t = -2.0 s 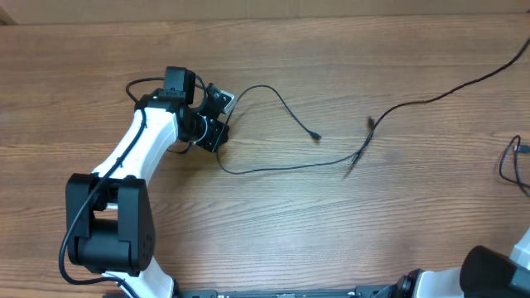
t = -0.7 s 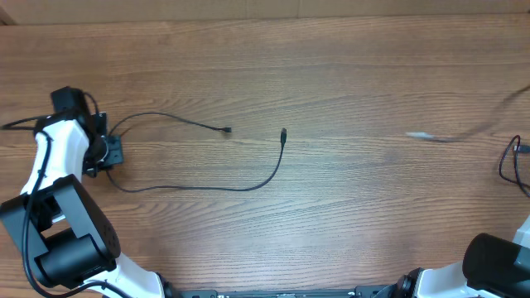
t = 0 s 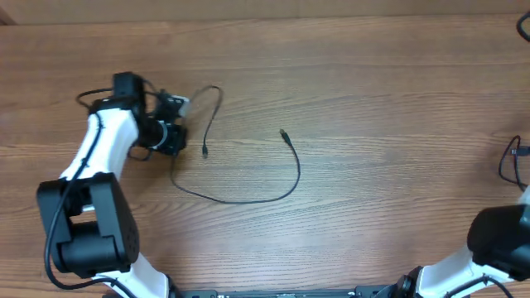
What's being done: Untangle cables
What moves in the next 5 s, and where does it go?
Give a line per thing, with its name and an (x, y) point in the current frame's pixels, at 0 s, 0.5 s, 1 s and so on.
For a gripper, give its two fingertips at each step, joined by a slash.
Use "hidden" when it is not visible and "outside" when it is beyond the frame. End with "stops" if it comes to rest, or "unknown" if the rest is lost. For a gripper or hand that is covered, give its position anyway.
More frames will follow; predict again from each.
thin short black cable: (229, 160) (258, 170) (258, 170) (258, 170) (259, 170) (265, 168) (274, 144) (280, 108) (285, 111) (282, 122) (280, 131)
thicker long black cable: hidden (515, 56) (490, 78) (480, 94) (446, 122) stops
robot's left gripper: (183, 145)/(183, 145) (226, 144)/(226, 144) (228, 144)/(228, 144) (228, 144)/(228, 144) (228, 146)/(228, 146) (238, 146)/(239, 147) (256, 103)/(256, 103) (262, 62)/(262, 62) (278, 58)/(278, 58) (275, 59)/(278, 59) (245, 77)/(268, 71)
robot's right gripper: outside outside outside outside (513, 33)/outside (431, 34)/(461, 58) (343, 69)/(377, 70) (279, 113)/(307, 96) (249, 127)/(268, 106) (259, 119)/(259, 119) (265, 109)/(265, 109)

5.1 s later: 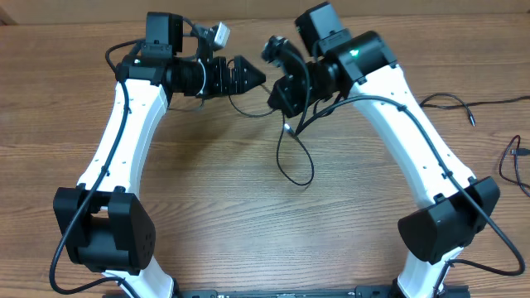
thin short black cable: (280, 132) (303, 89) (372, 65) (433, 60) (494, 56) (485, 40) (479, 52) (463, 65) (451, 66) stops
robot's left gripper: (240, 83)/(265, 77) (221, 107)/(253, 109) (246, 117)/(273, 135) (246, 117)/(273, 136) (246, 117)/(273, 136) (246, 117)/(273, 136) (246, 117)/(273, 136) (245, 116)/(272, 136) (232, 114)/(261, 135) stops
robot's right gripper: (271, 104)/(271, 104) (331, 60)/(331, 60) outside outside outside outside outside (499, 5)/outside (486, 7)/(523, 27) outside/(525, 17) (443, 38)/(478, 62)

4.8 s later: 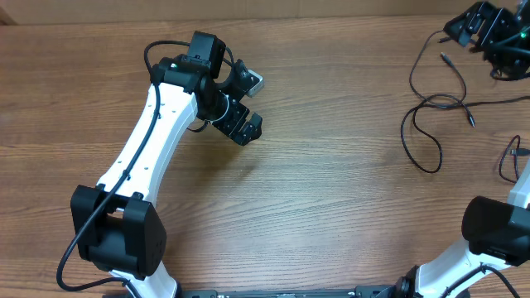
robot's left gripper: (231, 114)/(260, 135) (231, 114)/(260, 135) (231, 114)/(260, 135) (231, 114)/(260, 135) (231, 114)/(260, 135) (231, 114)/(260, 135) (230, 115)/(260, 135) (230, 103)/(260, 127) (224, 68)/(259, 103) (220, 95)/(257, 134) (188, 129)/(233, 159)
robot's right gripper: (450, 27)/(486, 51) (441, 43)/(475, 69) stops

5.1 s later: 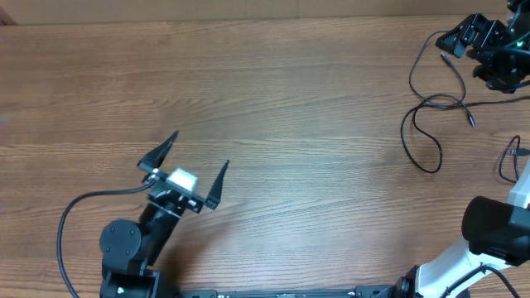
robot's left gripper: (180, 134)/(226, 161) (151, 150)/(200, 162) (143, 169)/(188, 171) (136, 175)/(182, 175) stops
robot's right gripper: (440, 44)/(474, 70) (440, 44)/(474, 70) (440, 44)/(474, 70) (440, 44)/(474, 70) (440, 44)/(474, 70) (440, 44)/(474, 70) (440, 44)/(474, 70) (440, 44)/(474, 70) (441, 44)/(475, 69) (425, 29)/(465, 47) (432, 26)/(476, 42)

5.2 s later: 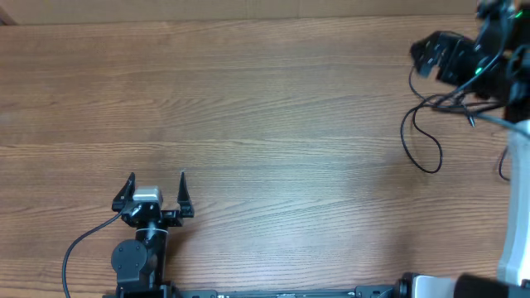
robot's right gripper: (414, 50)/(456, 64) (386, 104)/(424, 108) (389, 128)/(432, 122) (393, 132)/(440, 121) (393, 145)/(440, 134) (394, 153)/(440, 145) (390, 157)/(432, 156) (390, 166)/(433, 165) stops

